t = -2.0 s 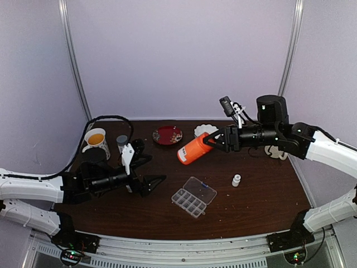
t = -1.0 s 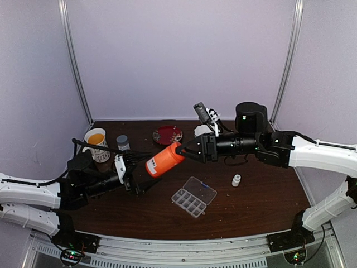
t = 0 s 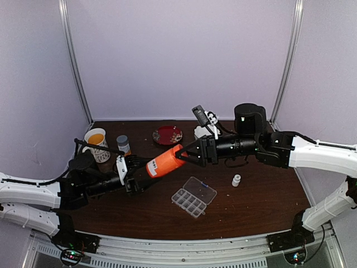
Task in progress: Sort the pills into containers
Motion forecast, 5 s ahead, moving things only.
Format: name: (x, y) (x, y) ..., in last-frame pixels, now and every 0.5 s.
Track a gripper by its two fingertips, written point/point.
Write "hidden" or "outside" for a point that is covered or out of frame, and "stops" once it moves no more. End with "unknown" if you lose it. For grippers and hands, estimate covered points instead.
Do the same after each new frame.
orange pill bottle: (165, 162) (165, 162) (168, 157) (175, 168) (173, 165) (168, 161) (161, 157) (157, 156) (157, 156) (158, 156) (160, 158)
orange bottle cap: (180, 153) (180, 153) (183, 148) (192, 163) (191, 160) (186, 155) (177, 151) (174, 149) (174, 149) (175, 149) (181, 149)
robot's left gripper: (156, 161)/(161, 176) (156, 161)/(161, 176) (161, 159)/(161, 172) (166, 171)/(164, 181) (166, 168)/(165, 179) (154, 160)/(155, 173) (149, 157)/(151, 171) stops
robot's right gripper: (175, 156)/(181, 151) (176, 156)/(180, 152) (181, 155)/(182, 142) (194, 174)/(188, 155) (203, 180)/(195, 144) (207, 145)/(214, 116) (185, 158)/(193, 149) (169, 154)/(177, 152) (167, 154)/(175, 153) (169, 153)/(174, 151) (176, 159)/(176, 146)

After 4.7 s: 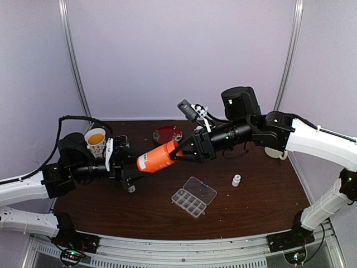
orange pill bottle: (158, 157) (161, 159) (163, 160) (160, 156) (158, 153) (155, 151) (152, 149) (154, 156) (160, 168) (166, 183) (166, 193)
orange bottle cap: (176, 150) (185, 149) (195, 153) (216, 138) (236, 139) hidden (234, 173) (234, 173) (234, 173) hidden hidden
robot's left gripper: (149, 157)/(151, 172) (152, 158)/(153, 173) (154, 161)/(155, 175) (151, 157)/(152, 171) (148, 154)/(152, 167) (146, 155)/(150, 168) (142, 152)/(147, 163) (145, 158)/(151, 168) (151, 171)/(157, 180) (157, 188)/(162, 197) (155, 195)/(160, 204)
robot's right gripper: (171, 155)/(174, 150) (183, 161)/(180, 141) (194, 163)/(189, 142) (208, 149)/(214, 133) (232, 143)/(243, 138) (236, 161)/(246, 159) (231, 168)/(249, 163) (231, 160)/(248, 156) (223, 165)/(239, 160) (205, 186)/(213, 182) (198, 196)/(204, 193)

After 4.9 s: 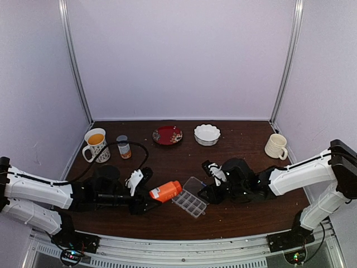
orange pill bottle: (166, 192) (168, 195) (169, 197) (169, 192) (170, 191) (170, 194) (173, 194) (173, 195) (173, 192) stops
robot's left gripper: (156, 194)/(161, 203) (156, 200)/(161, 208) (161, 199)/(166, 207) (159, 195)/(165, 203) (160, 193)/(167, 201) (161, 195)/(168, 202) (163, 196)/(170, 203) (162, 196)/(169, 203) (162, 192)/(170, 199) (160, 194)/(168, 201) (161, 196)/(169, 203)

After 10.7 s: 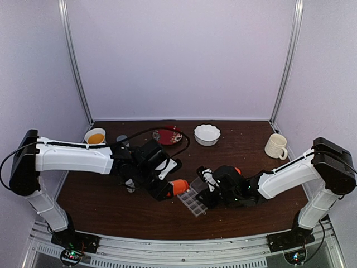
robot's left gripper: (164, 188)/(172, 196) (167, 190)/(175, 198) (168, 181)/(176, 189) (166, 188)/(174, 196) stops
robot's right gripper: (197, 198)/(201, 195) (197, 198)/(201, 195) (197, 198)/(200, 195) (196, 198)/(200, 195) (196, 198)/(200, 195) (196, 198)/(200, 195) (196, 198)/(200, 195) (198, 194)/(201, 192) (193, 182)/(193, 182) (189, 182)/(189, 182) (190, 170)/(190, 170)

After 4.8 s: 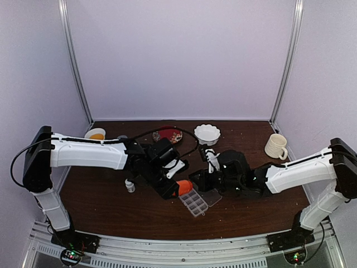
orange pill bottle: (181, 188) (181, 187) (181, 187) (181, 187) (180, 189) (178, 189) (171, 190) (168, 188) (167, 195) (168, 195) (170, 194)
robot's left gripper: (169, 189)/(177, 196) (167, 188)/(175, 196) (168, 188)/(176, 196) (168, 189)/(176, 196) (168, 188)/(175, 196) (165, 189)/(173, 197) (159, 191)/(167, 198) (156, 191)/(163, 199) (156, 197)/(164, 205) (157, 194)/(165, 202) (158, 195)/(166, 203)
robot's right gripper: (190, 177)/(190, 177) (185, 186)/(185, 186) (184, 173)/(184, 173) (186, 168)/(186, 168) (187, 178)/(187, 178) (195, 175)/(195, 175) (199, 180)/(199, 180) (207, 182)/(207, 182) (211, 185)/(211, 185) (206, 182)/(207, 182) (182, 182)/(182, 182)

